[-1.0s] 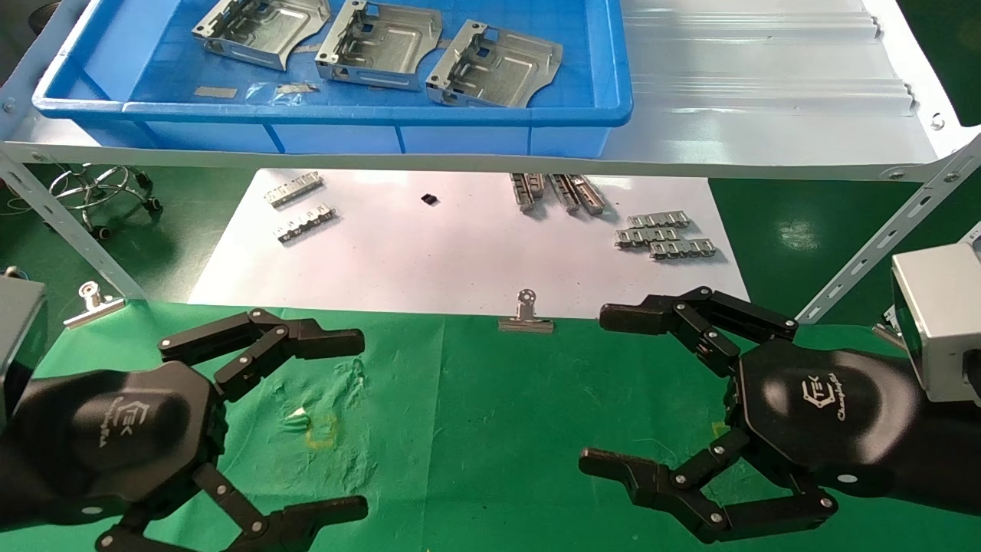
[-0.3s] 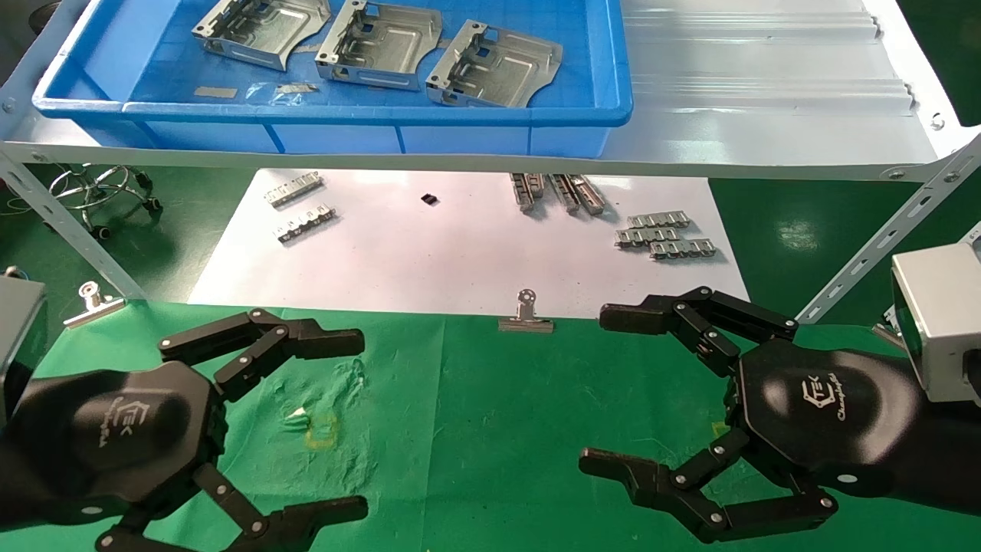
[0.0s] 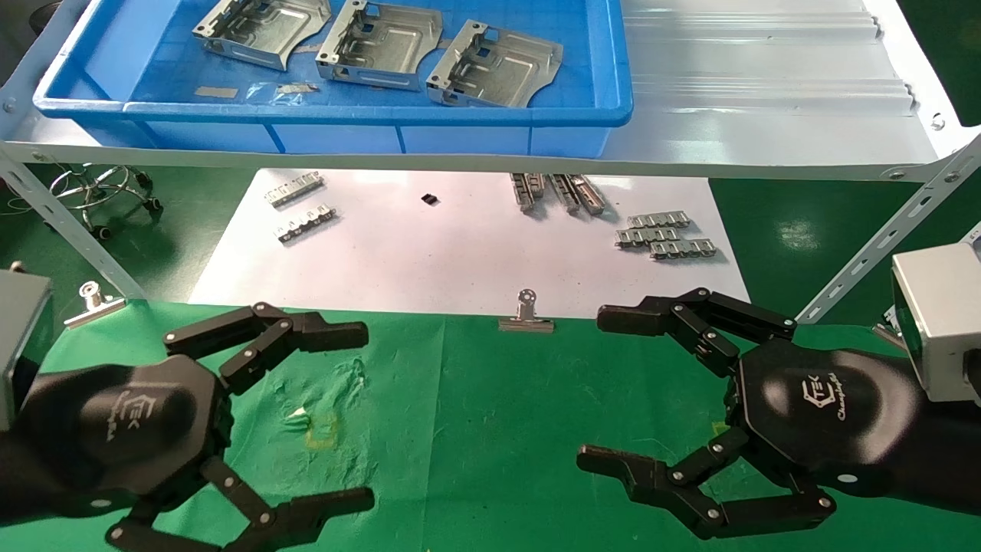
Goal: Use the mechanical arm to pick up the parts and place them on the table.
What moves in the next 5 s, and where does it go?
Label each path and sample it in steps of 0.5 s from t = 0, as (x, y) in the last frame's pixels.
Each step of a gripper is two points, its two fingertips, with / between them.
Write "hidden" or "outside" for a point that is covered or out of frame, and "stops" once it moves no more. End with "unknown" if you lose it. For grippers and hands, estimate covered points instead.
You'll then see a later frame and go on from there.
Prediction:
stamped metal bracket: (379, 43) (379, 43) (379, 43) (379, 43) (379, 43) (380, 43) (377, 37) (338, 6) (309, 3) (289, 84) (279, 259)
left gripper: (366, 333)/(371, 497) (357, 153)/(400, 248) (302, 8)/(371, 46) (353, 2)/(385, 17) (348, 16)/(383, 34) (356, 26)/(377, 38) (352, 23)/(360, 31) (309, 3)/(316, 4) (296, 0)/(302, 0) (307, 38)/(308, 45) (309, 194)/(307, 205)
right gripper: (598, 317)/(578, 457) (583, 330)/(566, 434) (567, 356)/(559, 397) (566, 371)/(564, 382) stops

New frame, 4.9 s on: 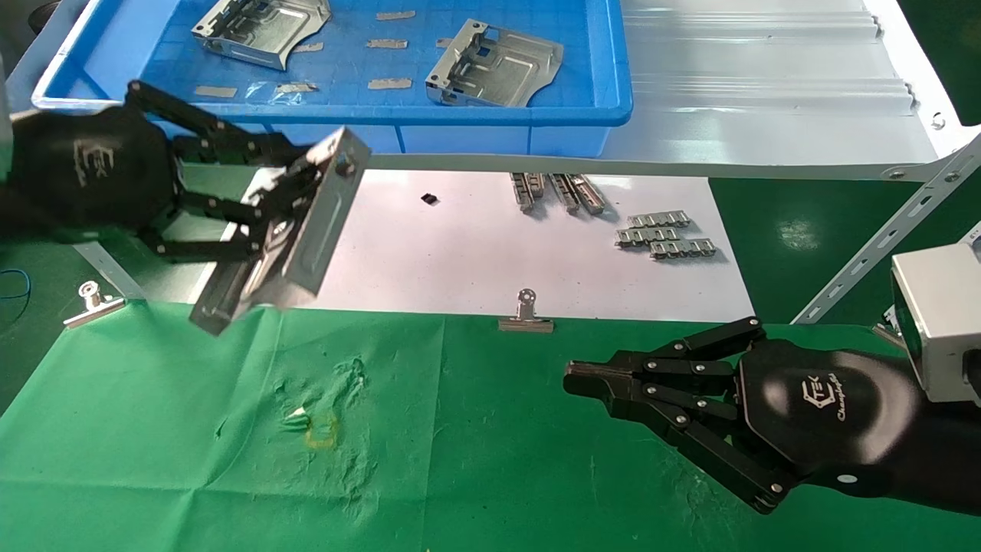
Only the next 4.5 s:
stamped metal bracket: (282, 230) (268, 374) (300, 429) (313, 437) (324, 427) stops
left gripper: (311, 163)/(310, 173) (302, 320)/(299, 333) (330, 377)/(323, 393) (336, 387)/(332, 402) (340, 375)/(338, 395) (343, 347)/(350, 400) (331, 308)/(357, 399) (333, 300)/(362, 408) (342, 303)/(367, 425) (350, 310)/(369, 440)
right gripper: (566, 371)/(564, 382) (566, 371)/(564, 382) (566, 371)/(564, 382) (566, 371)/(564, 382) (566, 371)/(564, 382) (566, 371)/(564, 382) (566, 371)/(564, 382) (571, 354)/(562, 402) (582, 332)/(566, 430) (593, 320)/(573, 449)

